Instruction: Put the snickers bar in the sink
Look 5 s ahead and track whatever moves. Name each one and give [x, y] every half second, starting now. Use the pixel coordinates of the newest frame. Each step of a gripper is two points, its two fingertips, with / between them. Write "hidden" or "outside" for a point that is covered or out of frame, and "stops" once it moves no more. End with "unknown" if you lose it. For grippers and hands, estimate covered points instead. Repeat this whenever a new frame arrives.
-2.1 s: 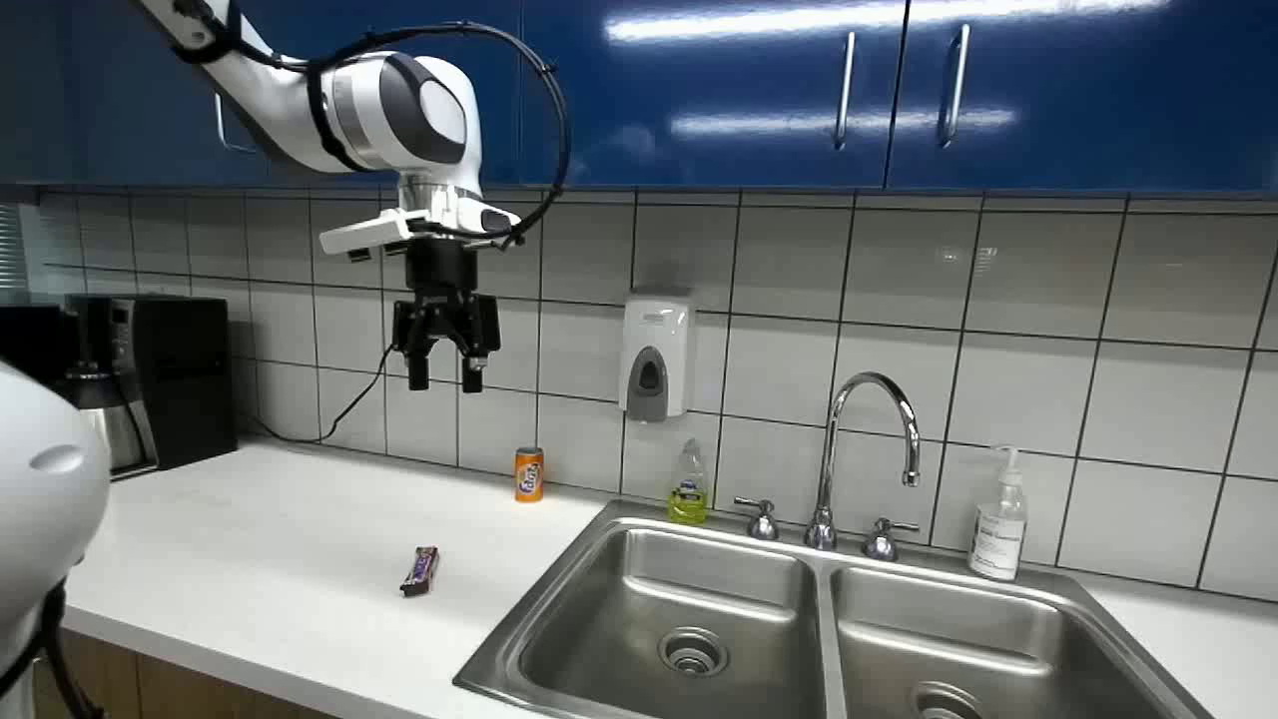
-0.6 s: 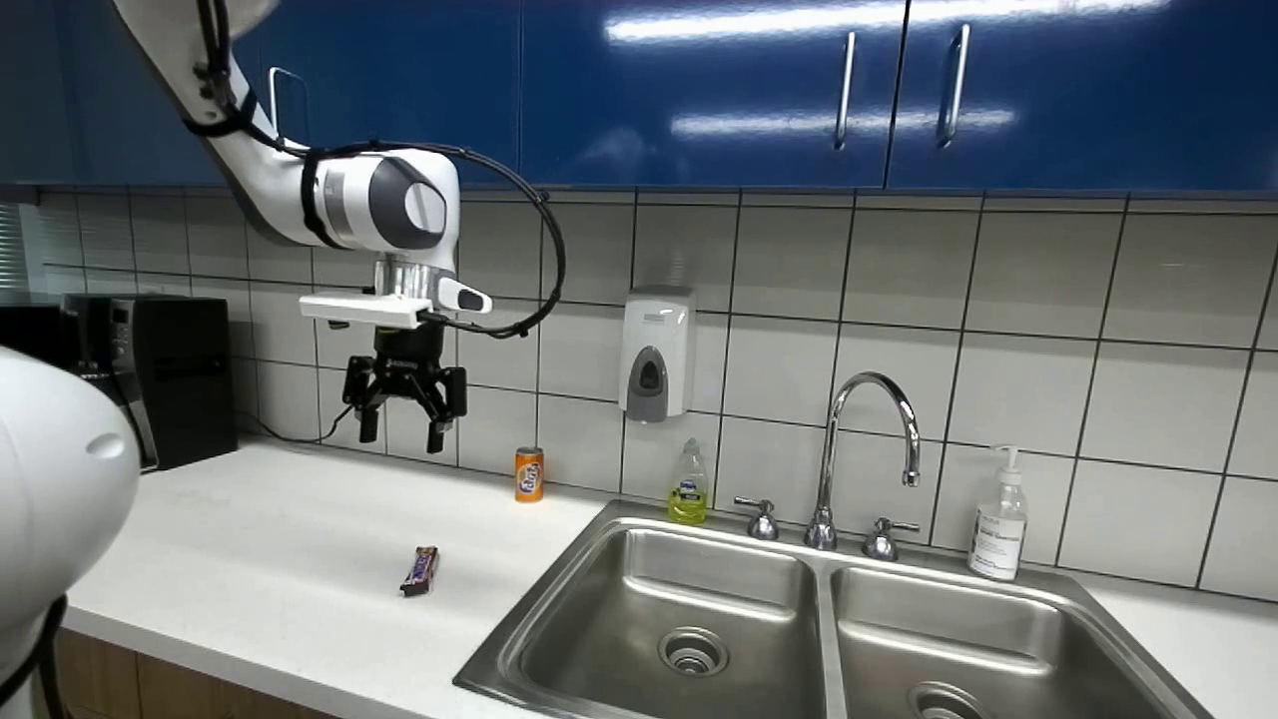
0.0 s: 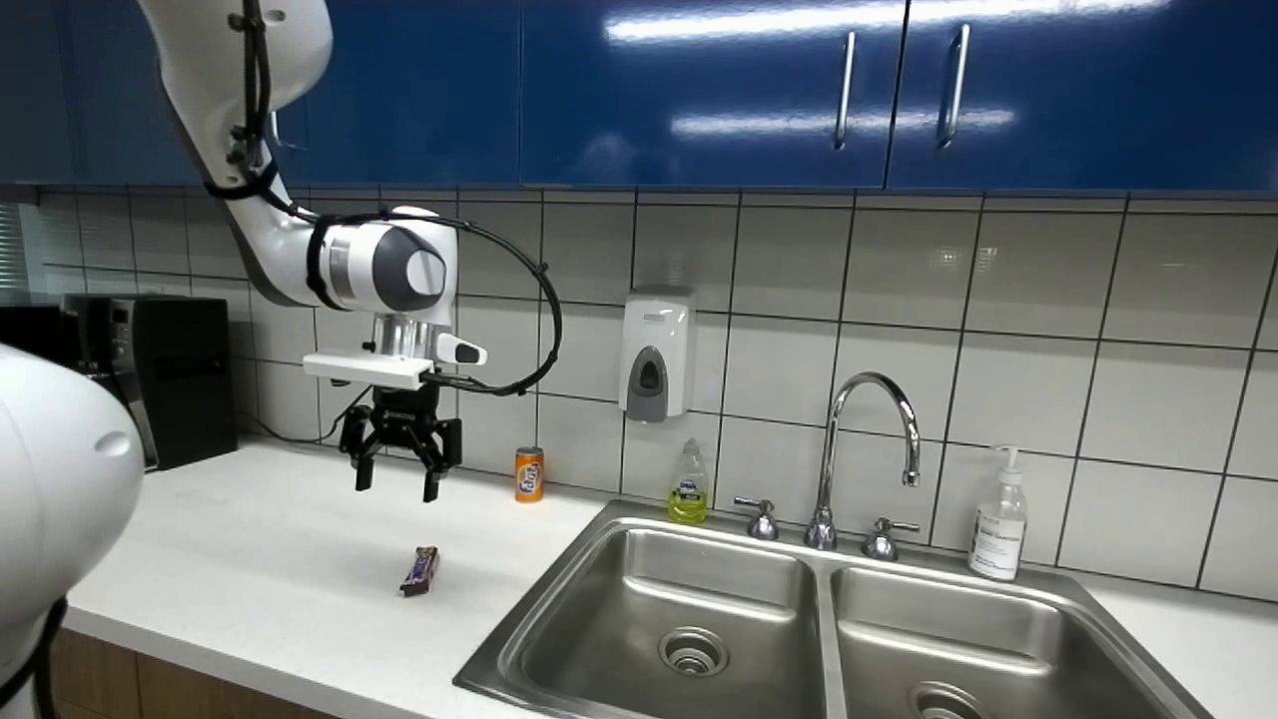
gripper: [429, 500]/[365, 491] [416, 537]/[351, 529] [412, 551]/[349, 543] [422, 551]/[363, 543] [426, 552]/[368, 544] [426, 554]/[366, 546] [434, 557]/[372, 552] [441, 559]/[379, 557] [446, 561]/[384, 560] [449, 568]/[387, 567] [447, 572]/[394, 571]

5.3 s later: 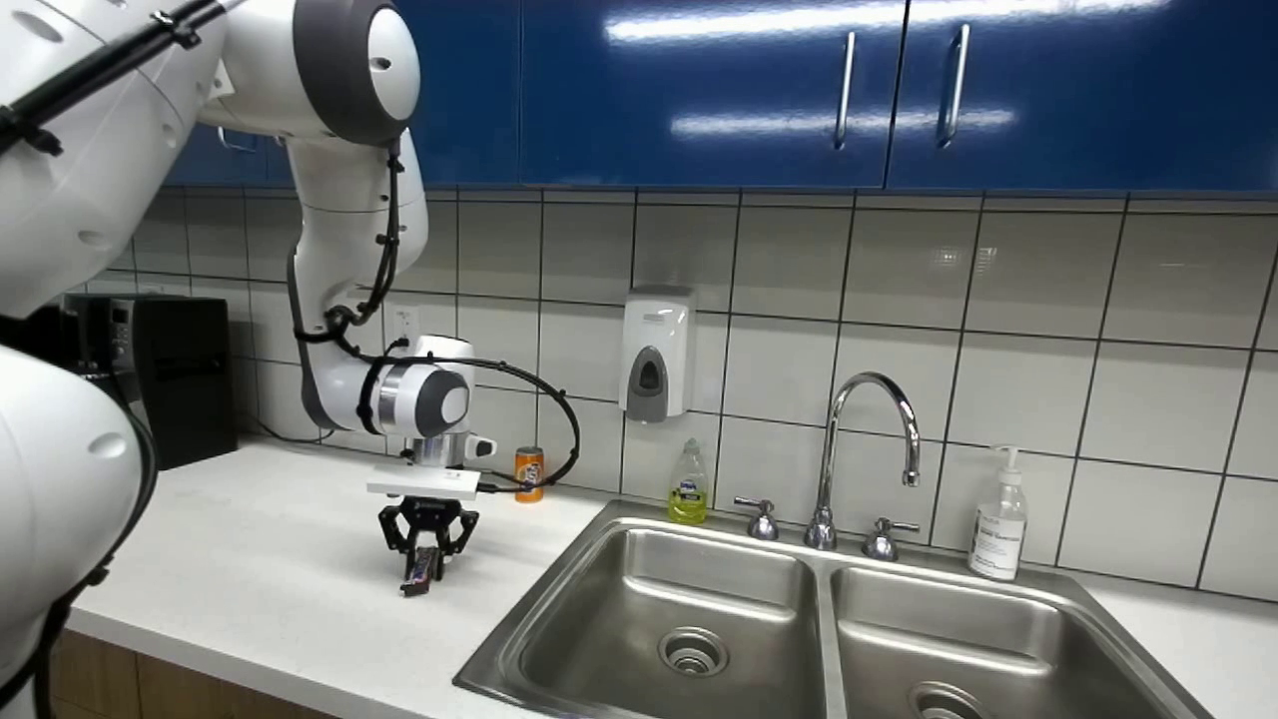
snickers bar: [421, 571] [423, 569] [423, 561] [435, 544] [448, 528] [501, 518] [570, 528] [599, 569] [623, 615] [629, 657] [634, 679]
gripper: [439, 576]/[409, 576] [436, 575]/[418, 575] [436, 567]/[418, 566] [435, 544]/[417, 544] [456, 531]/[439, 530] [512, 522]/[496, 520] [583, 532]/[568, 528] [628, 564]/[614, 558] [638, 625]/[624, 618] [645, 673]/[631, 664] [646, 696]/[632, 687]

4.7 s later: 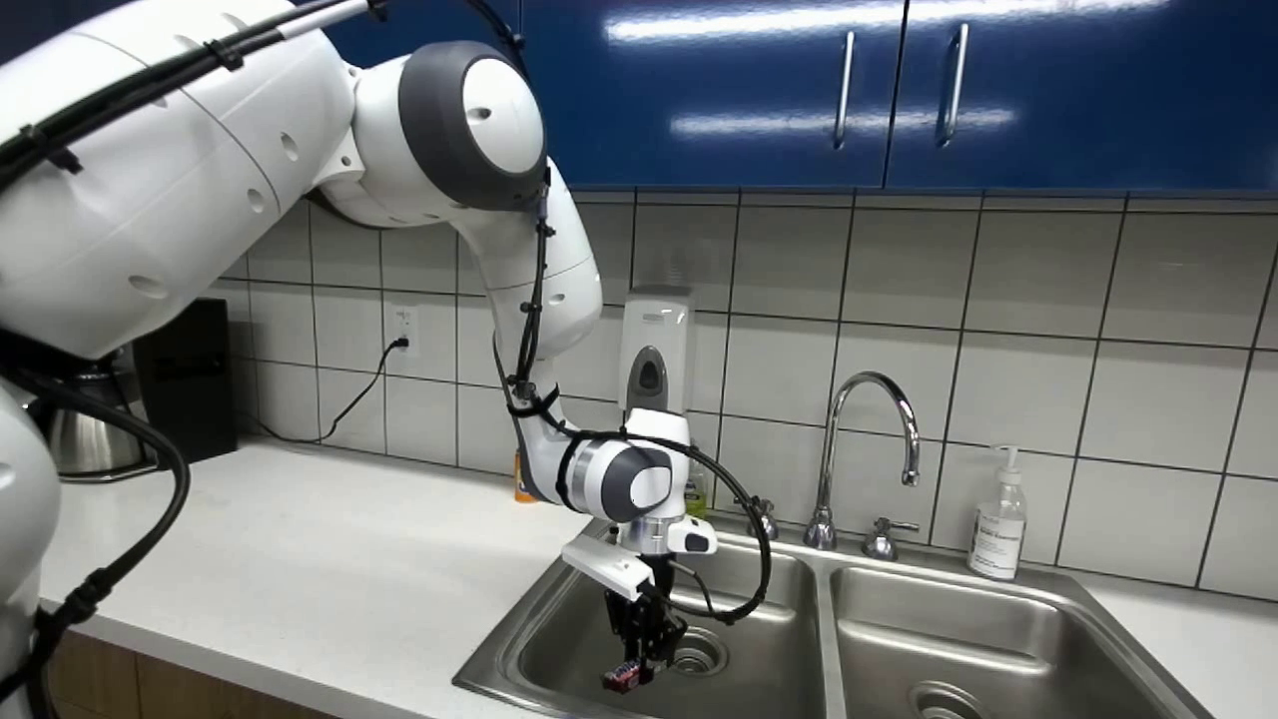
snickers bar: [631, 671] [636, 683] [640, 695] stops
gripper: [645, 682]/[631, 673] [647, 700]/[632, 691] [650, 703]/[633, 692] [668, 695]/[626, 670] [672, 681]/[626, 654] [674, 657]/[630, 631] [676, 630]/[633, 606] [668, 614]/[625, 590] [642, 601]/[593, 582] [602, 596]/[550, 577] [555, 597]/[497, 579]

